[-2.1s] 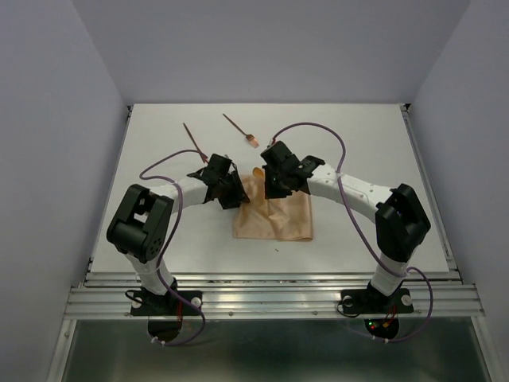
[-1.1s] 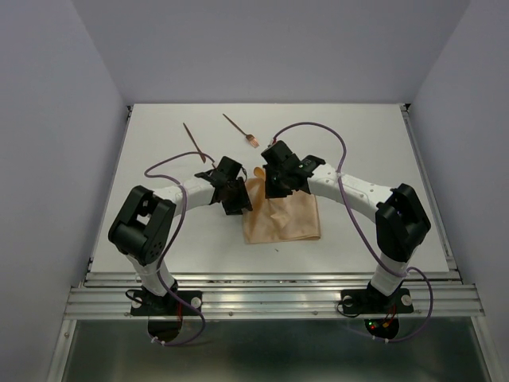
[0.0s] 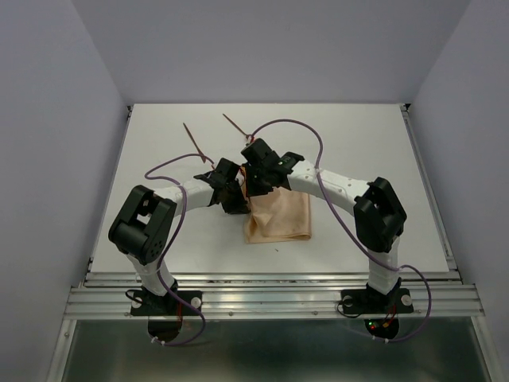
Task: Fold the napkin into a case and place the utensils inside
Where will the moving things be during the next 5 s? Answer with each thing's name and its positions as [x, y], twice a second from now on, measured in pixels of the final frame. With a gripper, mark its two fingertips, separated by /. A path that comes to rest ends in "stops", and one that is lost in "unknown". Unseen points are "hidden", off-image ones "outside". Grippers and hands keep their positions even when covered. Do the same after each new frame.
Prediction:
tan cloth napkin: [277, 208] [277, 208] [277, 208] [277, 208] [275, 209] [268, 209] [261, 211] [260, 211] [255, 211] stops
left gripper: [247, 213]/[251, 211] [247, 213]/[251, 211] [247, 212]/[250, 210] [247, 212]/[250, 210] [244, 212]/[248, 210] [234, 214]/[245, 208] [222, 219]/[237, 212] [215, 213]/[231, 207] [206, 190]/[222, 184] [216, 192]/[231, 186] [224, 193]/[239, 188]
right gripper: [247, 196]/[250, 197] [246, 196]/[249, 197] [246, 198]/[249, 199] [247, 200]/[250, 200] [245, 199]/[249, 199] [243, 197]/[252, 198] [244, 196]/[258, 197] [265, 205]/[278, 207] [270, 205]/[283, 207] [282, 217]/[292, 219] [290, 227]/[299, 229]

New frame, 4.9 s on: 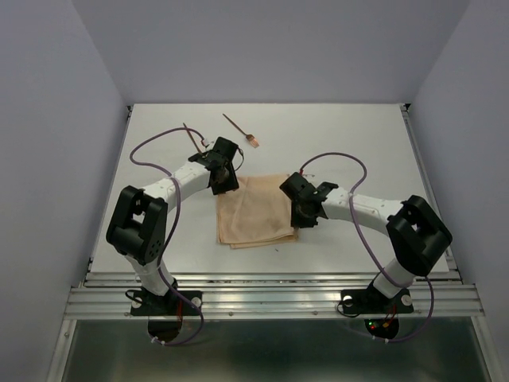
left gripper: [224, 193]/[239, 188] [224, 193]/[239, 188] [224, 193]/[239, 188] [220, 199]/[237, 193] [216, 206]/[235, 200] [216, 207]/[231, 201] [218, 202]/[225, 195] [213, 195]/[224, 188] [211, 187]/[227, 181] [222, 181]/[226, 178] [226, 185]/[230, 181]
right gripper: [292, 226]/[300, 228] [282, 229]/[297, 230] [288, 234]/[298, 235] [289, 233]/[300, 235] [290, 231]/[302, 233] [292, 230]/[303, 232] [295, 217]/[308, 220] [290, 198]/[303, 202] [282, 183]/[292, 187] [288, 181]/[291, 183] [293, 186]/[296, 188]

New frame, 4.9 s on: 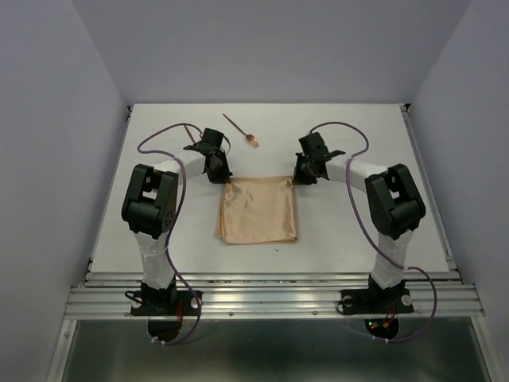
tan cloth napkin: [258, 211] [260, 212] [262, 213] [262, 213] [262, 213] [265, 213] stops
left gripper: [227, 182]/[231, 178] [221, 197]/[227, 193] [214, 211]/[223, 207] [214, 224]/[218, 220] [224, 228]/[227, 223] [229, 230]/[231, 226] [228, 240]/[236, 236] [231, 245]/[238, 242] stops
right gripper: [293, 182]/[296, 184] [294, 201]/[298, 203] [295, 221]/[301, 222] [293, 233]/[298, 234] [289, 235]/[293, 236] [279, 232]/[284, 232] [298, 215]/[303, 217] [307, 209]/[312, 211] stops

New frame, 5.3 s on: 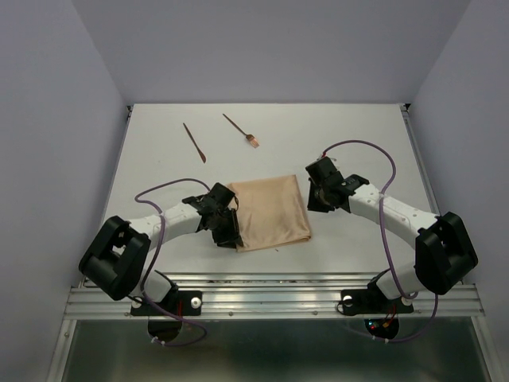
left gripper: [235, 248]/[243, 244] [237, 248]/[243, 246] [235, 242]/[239, 240] [231, 243]/[238, 241] [230, 242]/[239, 240] [235, 231]/[242, 229] [234, 221]/[240, 218] [233, 205]/[238, 202] [239, 194]/[244, 192] [246, 184]/[251, 182] [246, 184]/[250, 183]
right gripper: [308, 209]/[313, 211] [308, 209]/[313, 211] [307, 210]/[312, 212] [304, 220]/[309, 220] [301, 229]/[306, 230] [301, 232]/[307, 233] [298, 221]/[303, 222] [290, 202]/[295, 204] [282, 191]/[287, 193] [269, 179]/[274, 181] [275, 184]/[280, 185]

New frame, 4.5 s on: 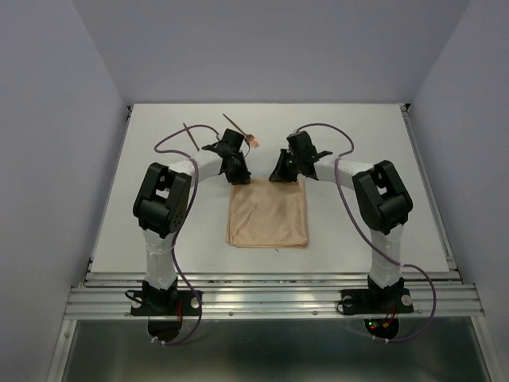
left gripper: [246, 184]/[251, 182] [246, 184]/[250, 183] [244, 185]/[248, 183] [244, 185]/[248, 184] [244, 185]/[248, 184] [244, 186]/[248, 184] [243, 187]/[247, 186] [239, 187]/[245, 185] [220, 179]/[229, 176] [191, 173]/[201, 168] [185, 179]/[194, 173]
right gripper: [269, 179]/[274, 181] [275, 184]/[280, 185] [294, 189]/[299, 191] [297, 195]/[302, 198] [300, 219]/[305, 221] [301, 233]/[306, 235] [297, 207]/[301, 209] [295, 202]/[301, 204] [270, 212]/[279, 211] [236, 241]/[246, 238] [231, 254]/[241, 250]

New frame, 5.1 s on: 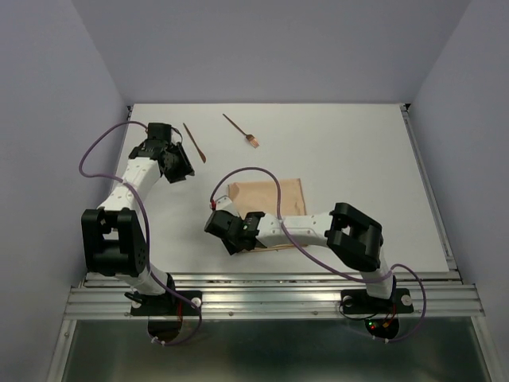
right gripper: [231, 255]/[241, 250] [233, 253]/[239, 250] [242, 235]/[248, 233] [249, 221]/[255, 220] [249, 222]/[258, 220] [240, 245]/[250, 241] [237, 252]/[247, 247] [237, 254]/[245, 250] stops

